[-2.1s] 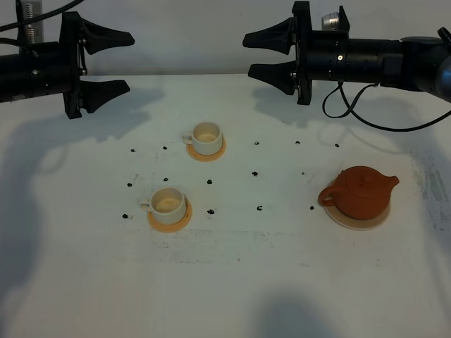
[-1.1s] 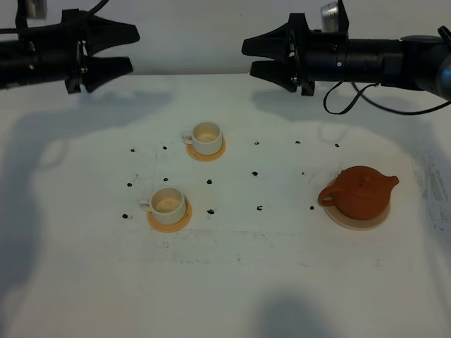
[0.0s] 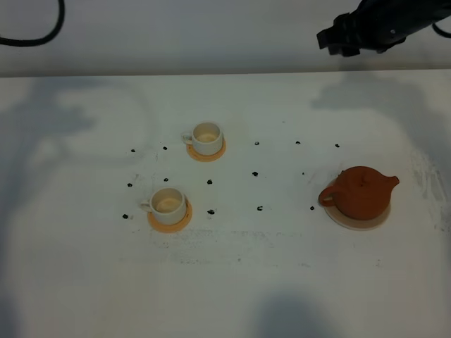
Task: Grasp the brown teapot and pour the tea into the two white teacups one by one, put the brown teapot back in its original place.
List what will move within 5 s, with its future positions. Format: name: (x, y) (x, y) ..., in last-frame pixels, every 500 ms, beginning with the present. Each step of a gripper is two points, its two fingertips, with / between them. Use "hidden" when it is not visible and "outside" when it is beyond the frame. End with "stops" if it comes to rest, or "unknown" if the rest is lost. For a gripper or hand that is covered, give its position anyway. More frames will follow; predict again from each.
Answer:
right gripper: (328, 49)/(342, 51) (339, 9)/(355, 15) (323, 17)/(339, 21) (292, 51)/(309, 53) (265, 78)/(282, 79) (221, 117)/(238, 118) (217, 127)/(231, 127) (247, 149)/(265, 147) (271, 177)/(295, 171) (288, 187)/(314, 181) (301, 195)/(329, 187)

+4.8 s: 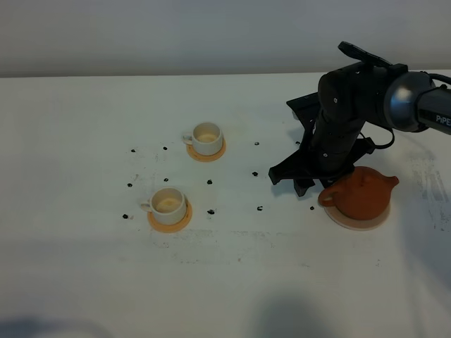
brown teapot: (360, 193) (360, 194) (361, 196) (361, 198) (361, 199) (361, 199) (361, 199) (361, 199) (361, 200) (361, 202) (360, 204)
large beige round coaster: (357, 201) (357, 202) (357, 204) (357, 206) (357, 208) (357, 208) (357, 208) (357, 208) (357, 208) (357, 210) (357, 212)
right gripper: (300, 194)/(328, 187) (304, 197)/(331, 187) (306, 204)/(332, 193) (311, 214)/(335, 202) (309, 220)/(333, 208) (305, 218)/(320, 201) (303, 204)/(295, 175) (301, 216)/(286, 186) (310, 233)/(292, 204) (318, 239)/(299, 212) (325, 244)/(306, 217)

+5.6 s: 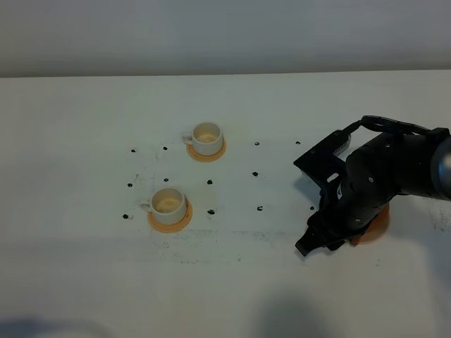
right gripper: (333, 249)/(314, 223) (342, 257)/(323, 234) (346, 263)/(331, 244) (349, 258)/(342, 242) (358, 244)/(368, 237) (367, 231)/(393, 232) (367, 234)/(397, 234) (366, 240)/(397, 238) (365, 239)/(395, 237) (360, 238)/(388, 235) (358, 244)/(380, 242)

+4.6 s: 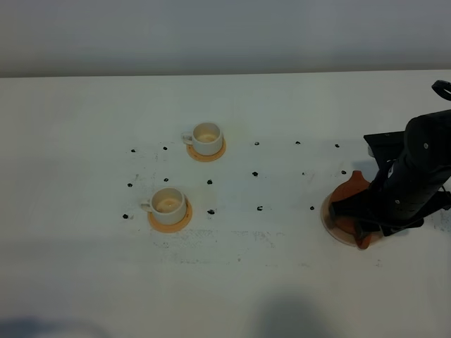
brown teapot: (357, 208) (357, 208) (356, 204) (352, 195) (351, 193) (351, 193) (350, 189) (349, 186) (348, 184) (349, 184) (349, 176)
large beige round coaster: (354, 217) (354, 217) (353, 214) (350, 207) (348, 203) (348, 202) (348, 202) (347, 200) stops
right gripper: (359, 237)/(387, 235) (359, 244)/(379, 242) (363, 240)/(374, 239) (363, 226)/(370, 224) (361, 226)/(369, 223) (360, 228)/(368, 226) (360, 223)/(368, 220) (360, 217)/(367, 215) (359, 212)/(367, 210) (359, 212)/(367, 210) (361, 202)/(369, 200)

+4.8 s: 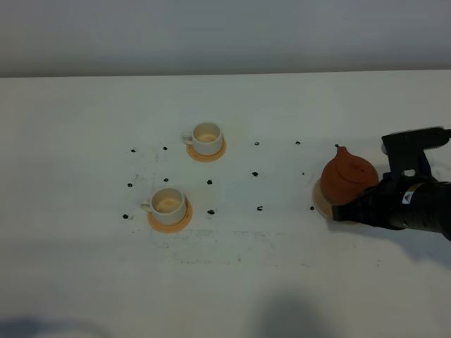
brown teapot: (350, 180) (347, 169) (311, 151) (276, 132) (258, 130) (245, 133) (241, 138) (240, 142) (237, 132) (244, 136) (245, 130)
right gripper: (363, 206)/(371, 204) (358, 196)/(366, 193) (326, 174)/(333, 171) (294, 153)/(300, 148) (279, 148)/(284, 142) (268, 147)/(273, 141) (266, 149)/(270, 144) (266, 150)/(270, 145) (264, 140)/(267, 134) (270, 143)/(273, 137) (272, 134)/(275, 129)

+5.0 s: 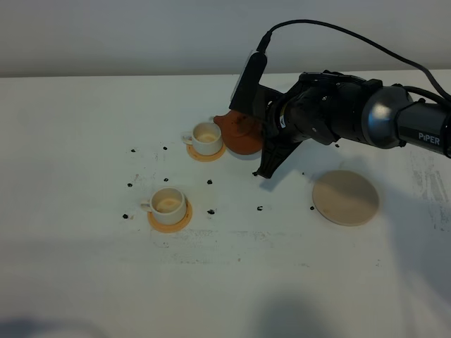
brown teapot: (245, 130) (246, 129) (247, 129) (246, 127) (245, 120) (245, 121) (245, 120) (245, 119) (247, 117) stops
right gripper: (272, 134)/(275, 129) (274, 133)/(276, 127) (275, 131)/(277, 125) (275, 128)/(277, 123) (273, 121)/(275, 115) (273, 121)/(275, 115) (273, 119)/(274, 113) (274, 117)/(274, 111) (275, 115)/(275, 109) (276, 113)/(275, 107) (276, 110)/(275, 105)

